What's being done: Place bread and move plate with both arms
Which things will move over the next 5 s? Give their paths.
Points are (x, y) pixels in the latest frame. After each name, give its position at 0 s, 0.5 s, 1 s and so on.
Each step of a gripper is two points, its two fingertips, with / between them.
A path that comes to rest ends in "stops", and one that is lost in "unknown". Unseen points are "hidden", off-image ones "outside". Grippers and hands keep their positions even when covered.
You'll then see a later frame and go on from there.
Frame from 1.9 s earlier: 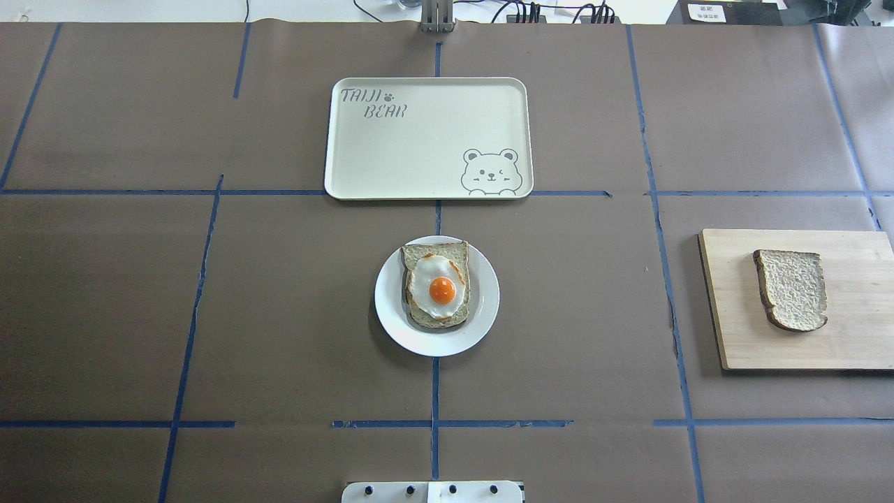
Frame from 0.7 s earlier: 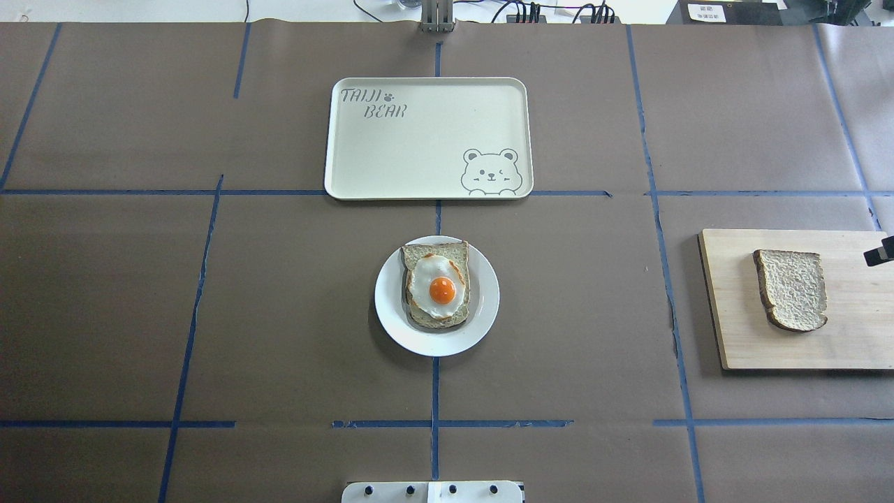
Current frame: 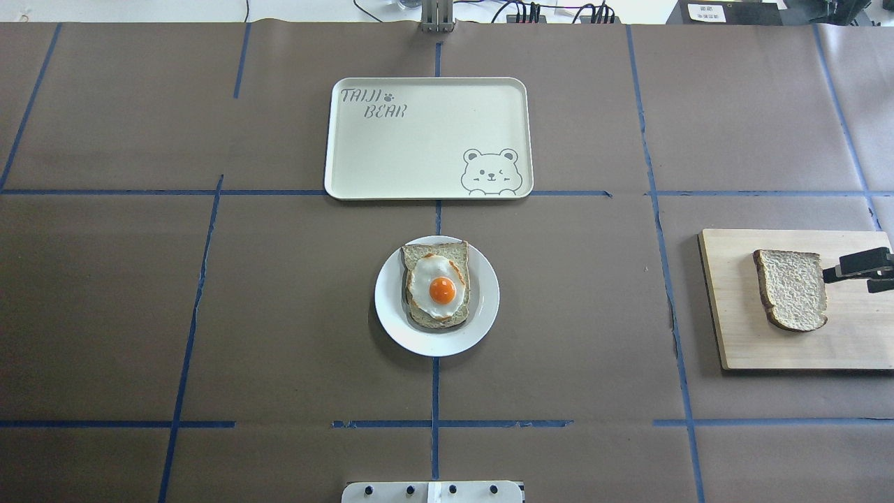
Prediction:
plain bread slice: (791, 289) (791, 289) (791, 289) (791, 289) (789, 290) (785, 290) (780, 292) (756, 290) (665, 259) (548, 241) (455, 263)
robot's right gripper: (822, 278)/(862, 287) (810, 289)/(848, 297) (805, 296)/(838, 302) (799, 303)/(829, 307) (798, 306)/(824, 309) (808, 306)/(810, 306) (806, 306)/(809, 306) (790, 302)/(791, 302) (721, 260)/(722, 261) (567, 255)/(568, 255) (464, 282)/(465, 283)

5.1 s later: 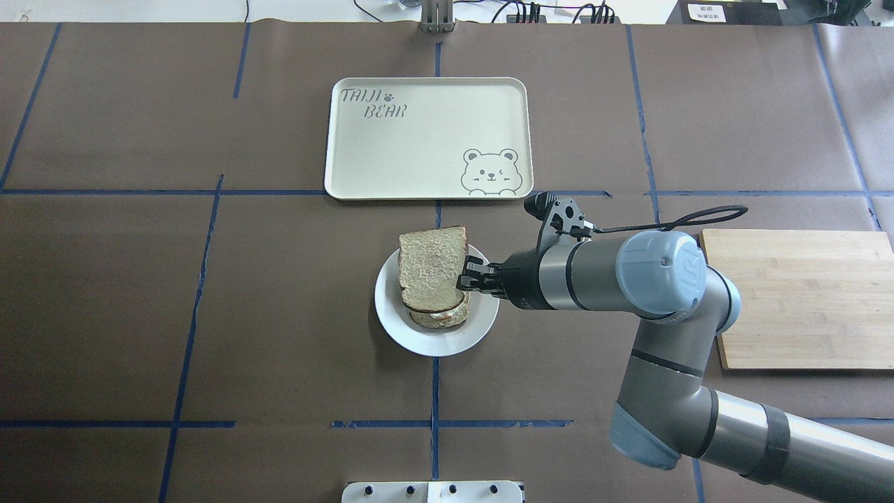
robot's left gripper: outside outside outside outside outside outside outside outside (5, 197)/(48, 200) (183, 236)/(229, 227) (281, 280)/(322, 263)
robot's right gripper: (456, 284)/(457, 284) (453, 282)/(454, 282) (460, 288)/(461, 288) (461, 296)/(463, 296) (455, 286)/(477, 292) (494, 246)/(540, 258) (577, 201)/(626, 204) (720, 198)/(772, 185) (873, 227)/outside outside outside

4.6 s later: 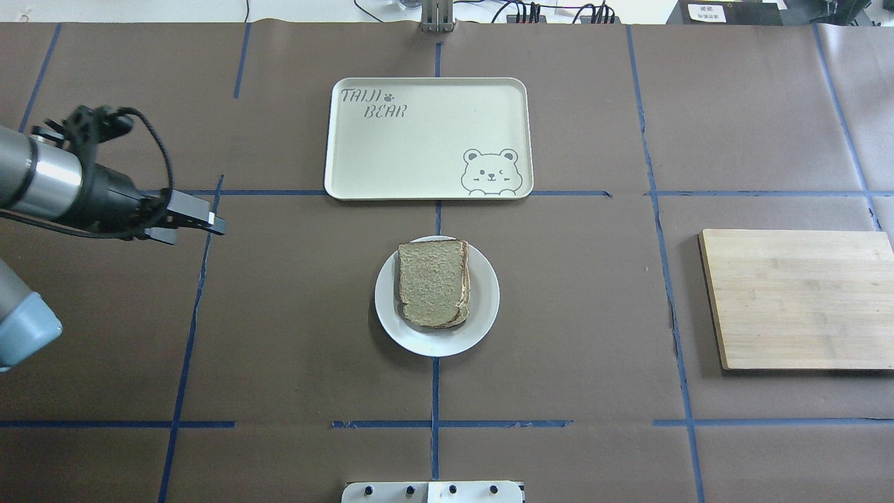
plain bread slice: (432, 282) (432, 282) (432, 282) (432, 282) (432, 282) (432, 282) (439, 283) (446, 283) (449, 259) (438, 192) (430, 129)
white round plate: (437, 296) (437, 296) (437, 296) (437, 296) (437, 296) (437, 296) (442, 295) (447, 293) (451, 270) (444, 204) (438, 139)
bread slice with fried egg: (436, 285) (436, 285) (436, 285) (436, 285) (436, 285) (436, 285) (441, 285) (448, 284) (452, 261) (442, 195) (434, 132)
robot's left gripper: (202, 243)/(247, 233) (290, 284)/(330, 267) (338, 299)/(368, 277) (367, 308)/(393, 288) (383, 310)/(403, 295) (394, 316)/(407, 307) (404, 314)/(412, 308) (412, 310)/(414, 309) (418, 291)/(420, 290) (407, 226)/(408, 224) (411, 163)/(412, 161)

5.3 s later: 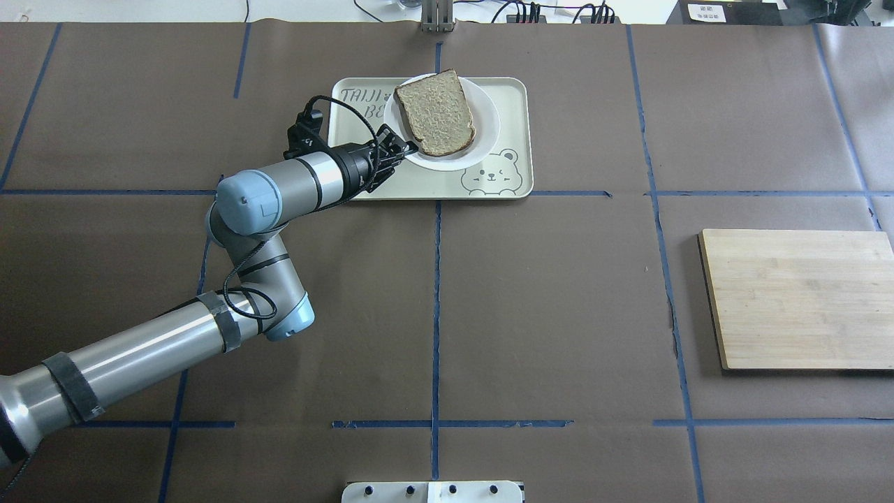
robot's left gripper: (418, 149)/(419, 147) (417, 147)/(418, 145) (403, 141)/(410, 129) (343, 149)/(367, 113) (238, 166)/(279, 145) (61, 187)/(119, 195) outside outside outside outside outside

